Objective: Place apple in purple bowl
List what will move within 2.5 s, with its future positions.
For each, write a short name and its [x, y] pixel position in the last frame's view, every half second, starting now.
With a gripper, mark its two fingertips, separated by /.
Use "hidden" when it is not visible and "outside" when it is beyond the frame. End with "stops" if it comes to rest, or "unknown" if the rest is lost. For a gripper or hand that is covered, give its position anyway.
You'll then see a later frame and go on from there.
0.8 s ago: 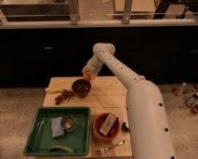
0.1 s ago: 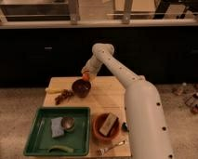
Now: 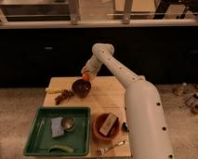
red apple: [86, 76] [84, 77] [82, 80] [81, 82] stops
robot's right gripper: [86, 76]/[85, 75] [83, 77]/[82, 76] [81, 80]/[80, 79] [82, 84]/[77, 80] [87, 87]/[74, 77] [89, 85]/[75, 74]

